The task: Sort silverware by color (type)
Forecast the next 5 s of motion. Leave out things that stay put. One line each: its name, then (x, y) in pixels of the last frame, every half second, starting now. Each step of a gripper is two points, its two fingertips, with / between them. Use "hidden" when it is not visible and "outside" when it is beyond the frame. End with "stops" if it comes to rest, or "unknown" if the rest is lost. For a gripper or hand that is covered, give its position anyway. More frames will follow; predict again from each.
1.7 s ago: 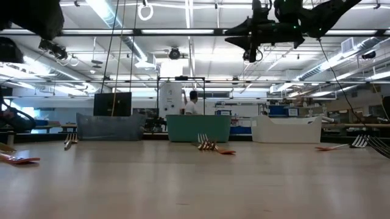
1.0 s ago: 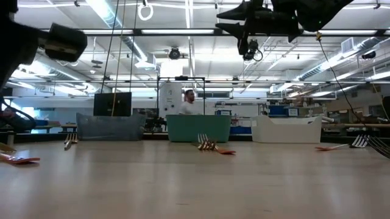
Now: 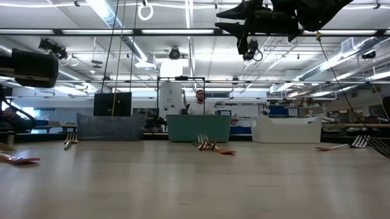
silver fork: (3, 148) (19, 133) (34, 119) (88, 92) (131, 77) (122, 93) (116, 104) hidden hidden hidden hidden
robot's left gripper: outside outside outside (115, 85)/(115, 85) (138, 75)/(138, 75) (113, 102)/(113, 102) (120, 105)/(120, 105) (121, 105)/(121, 106) (127, 100)/(128, 101) (164, 75)/(164, 74) (174, 69)/(174, 68)
robot's right gripper: (217, 15)/(216, 24) (217, 17)/(216, 26) (217, 17)/(216, 26) (221, 23)/(220, 31) (229, 32)/(229, 39) (234, 38)/(234, 44) (235, 39)/(235, 45) (235, 40)/(235, 46) (237, 24)/(237, 30) (270, 54)/(271, 59) (316, 86)/(310, 89)

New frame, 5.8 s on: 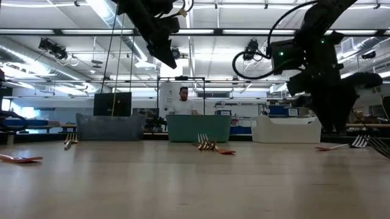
orange-handled fork: (343, 145) (342, 145) (345, 138) (313, 113) (269, 92) (280, 116) hidden hidden hidden hidden hidden
robot's left gripper: (175, 68)/(176, 67) (175, 68)/(176, 67) (177, 67)/(178, 66) (177, 67)/(178, 66) (174, 70)/(176, 68) (163, 76)/(164, 75) (148, 85)/(151, 84) (126, 96)/(133, 97) (77, 103)/(85, 106) (60, 135)/(72, 138) (72, 143)/(83, 144)
robot's right gripper: (340, 133)/(331, 134) (351, 149)/(341, 149) (345, 147)/(345, 147) (297, 108)/(297, 108) (271, 94)/(271, 94) (276, 116)/(276, 115) (277, 111)/(278, 109) (276, 109)/(277, 106) (281, 111)/(282, 109) (284, 113)/(286, 112) (283, 113)/(284, 112)

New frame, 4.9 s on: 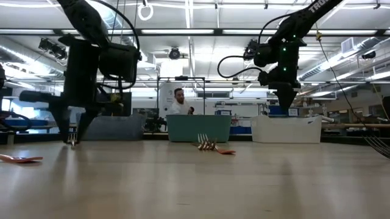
gold fork: (73, 142) (77, 142) (119, 108) (172, 71) (182, 74) hidden hidden hidden hidden hidden hidden
robot's left gripper: (68, 143)/(79, 144) (70, 149)/(74, 150) (124, 109)/(125, 109) (181, 57)/(182, 56) (194, 85)/(195, 85) (198, 102)/(199, 103) (191, 87)/(194, 86) (119, 84)/(123, 83) (81, 72)/(83, 71) (22, 54)/(25, 52) (30, 52)/(32, 49)
robot's right gripper: (283, 113)/(285, 112) (282, 113)/(284, 112) (281, 113)/(283, 112) (277, 112)/(279, 111) (270, 111)/(272, 110) (269, 111)/(272, 111) (266, 110)/(269, 110) (263, 109)/(266, 109) (267, 110)/(270, 111) (275, 107)/(277, 109) (345, 89)/(347, 91)

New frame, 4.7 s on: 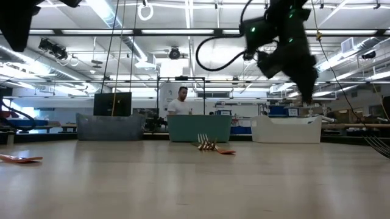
dark silver fork: (381, 148) (381, 148) (381, 148) (381, 148) (382, 148) (340, 115) (286, 74) (241, 42) (226, 44) (213, 45) (206, 42)
robot's left gripper: (17, 51)/(19, 48) (32, 52)/(35, 49) (34, 52)/(36, 49) (37, 50)/(39, 47) (44, 53)/(47, 49) (58, 57)/(62, 54) (91, 66)/(95, 64) (173, 56)/(178, 52) (198, 38)/(202, 33) (197, 43)/(201, 38) (200, 52)/(204, 49)
robot's right gripper: (306, 101)/(308, 103) (349, 85)/(353, 87) outside outside outside outside (303, 97)/(304, 98) (234, 35)/(235, 36) (220, 39)/(220, 40) (215, 39)/(215, 40) (204, 37)/(205, 38)

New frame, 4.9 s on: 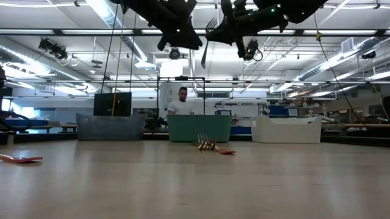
dark silver fork: (207, 43) (204, 41) (203, 42) (193, 46) (161, 62) (131, 84) (121, 97) (114, 108) hidden hidden hidden
robot's left gripper: (199, 48)/(202, 45) (198, 59)/(202, 56) (205, 60)/(205, 60) (199, 64)/(199, 64) (141, 84)/(141, 84) (113, 91)/(113, 92) (106, 110)/(106, 110) (99, 116)/(100, 117) (98, 106)/(100, 107) (74, 74)/(78, 73) (72, 68)/(77, 66)
robot's right gripper: (207, 38)/(207, 38) (203, 36)/(204, 37) (204, 36)/(204, 37) (204, 35)/(206, 39) (211, 41)/(213, 46) (217, 47)/(219, 50) (218, 51)/(220, 54) (218, 51)/(220, 55) (218, 51)/(220, 55) (223, 68)/(226, 72) (216, 66)/(220, 71)

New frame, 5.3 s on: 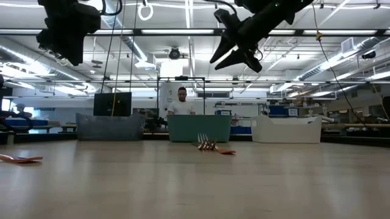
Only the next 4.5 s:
orange-handled fork: (215, 146) (215, 146) (215, 146) (215, 146) (219, 146) (225, 135) (240, 92) (272, 98) (280, 113) hidden
robot's left gripper: (77, 66)/(81, 64) (92, 63)/(96, 61) (94, 62)/(97, 60) (96, 62)/(98, 60) (99, 61)/(102, 58) (99, 61)/(102, 58) (112, 55)/(115, 52) (123, 48)/(126, 45) stops
robot's right gripper: (212, 63)/(216, 69) (199, 104)/(207, 111) (201, 124)/(210, 129) (209, 130)/(218, 134) (216, 151)/(223, 154) (223, 152)/(224, 153) (233, 76)/(233, 77) (268, 95)/(268, 95) (275, 113)/(275, 113) (280, 114)/(281, 112)

